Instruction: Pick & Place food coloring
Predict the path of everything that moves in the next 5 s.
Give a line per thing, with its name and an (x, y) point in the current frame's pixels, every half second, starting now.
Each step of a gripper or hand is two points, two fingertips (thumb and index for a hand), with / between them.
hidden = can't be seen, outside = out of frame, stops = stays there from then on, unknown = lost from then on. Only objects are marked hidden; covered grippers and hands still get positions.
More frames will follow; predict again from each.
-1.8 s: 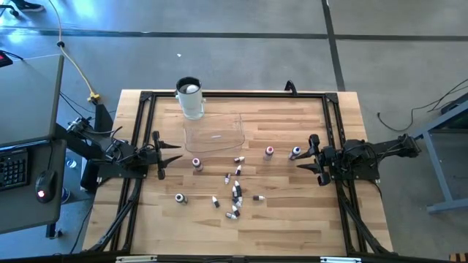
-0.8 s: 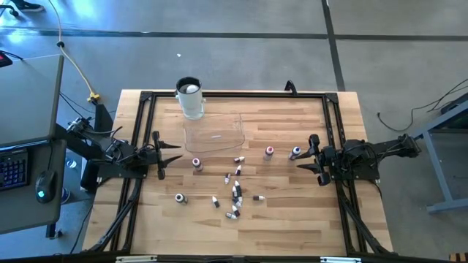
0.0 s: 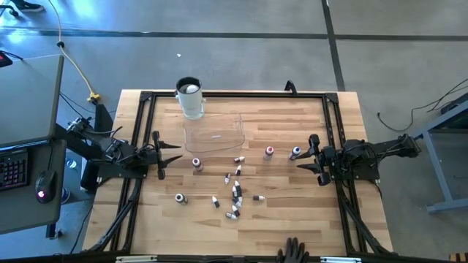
gloved human hand: (280, 250)/(289, 238) (272, 262)/(279, 247) (268, 261)/(274, 245) outside outside outside outside outside outside outside outside
robot's left gripper: (181, 148)/(182, 155) (181, 148)/(182, 155) (181, 148)/(182, 155) (181, 148)/(182, 155) (181, 148)/(182, 155) (182, 152)/(182, 159) (169, 167)/(166, 175) (170, 160)/(168, 168) (169, 149)/(167, 157) (180, 136)/(182, 144) (190, 141)/(191, 149)
robot's right gripper: (297, 166)/(295, 159) (297, 166)/(295, 159) (297, 166)/(295, 159) (297, 166)/(295, 159) (297, 166)/(295, 159) (297, 166)/(295, 159) (307, 157)/(306, 149) (310, 151)/(310, 143) (288, 148)/(289, 141) (266, 154)/(267, 148) (267, 149)/(268, 143)

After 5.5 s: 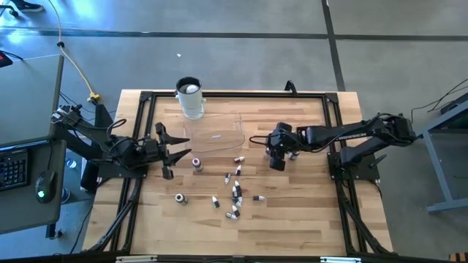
pink-capped food coloring bottle: (268, 153) (269, 153) (270, 153) (271, 153) (274, 152) (274, 153) (274, 155) (275, 155) (274, 155) (268, 155) (244, 144)
robot's right gripper: (267, 151)/(268, 146) (267, 152)/(268, 147) (267, 152)/(267, 149) (268, 155)/(268, 149) (268, 147)/(268, 141) (267, 151)/(267, 144) (272, 157)/(273, 146) (274, 158)/(274, 148) (271, 158)/(272, 147) (267, 160)/(267, 154) (242, 150)/(241, 142)

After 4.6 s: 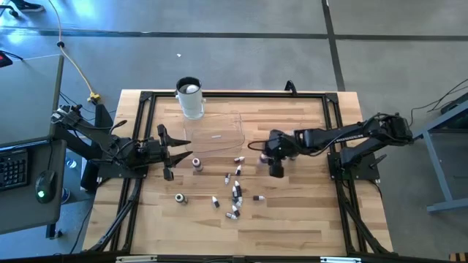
pink-capped food coloring bottle: (267, 156) (238, 141) hidden hidden hidden (230, 124) stops
blue-capped food coloring bottle: (295, 153) (295, 153) (295, 153) (295, 153) (295, 153) (295, 153) hidden hidden hidden (276, 159) (254, 153)
robot's right gripper: (261, 162)/(261, 155) (239, 142)/(240, 134) (233, 127)/(234, 120) (232, 127)/(232, 120) (231, 126)/(231, 118) (247, 134)/(246, 125) (289, 155)/(290, 146) (297, 156)/(299, 148) (292, 156)/(294, 148) (287, 157)/(289, 151) (250, 156)/(249, 148)

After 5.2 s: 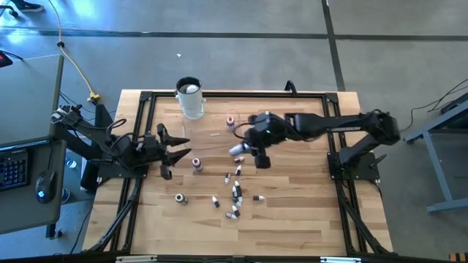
blue-capped food coloring bottle: (240, 149) hidden hidden hidden hidden (237, 127) stops
robot's left gripper: (190, 141)/(191, 149) (190, 143)/(191, 150) (190, 143)/(191, 151) (190, 143)/(191, 151) (191, 144)/(192, 152) (190, 138)/(192, 147) (185, 144)/(188, 151) (188, 159)/(193, 164) (193, 156)/(198, 160) (198, 160)/(202, 164) (192, 160)/(196, 164)
robot's right gripper: (242, 150)/(241, 143) (235, 132)/(235, 125) (237, 133)/(236, 126) (237, 131)/(236, 123) (240, 127)/(238, 118) (257, 122)/(258, 111) (263, 150)/(263, 141) stops

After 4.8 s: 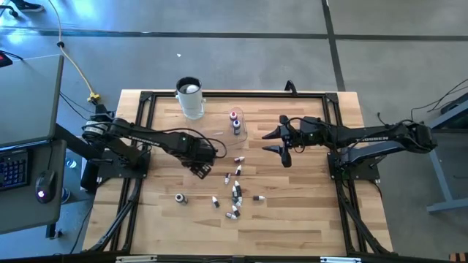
robot's left gripper: (192, 160)/(196, 164) (192, 161)/(196, 164) (207, 156)/(210, 159) (223, 131)/(226, 134) (232, 132)/(234, 135) (237, 132)/(239, 136) (239, 123)/(241, 130) (225, 118)/(227, 124) (189, 168)/(190, 176) (181, 194)/(181, 202) (184, 195)/(184, 203)

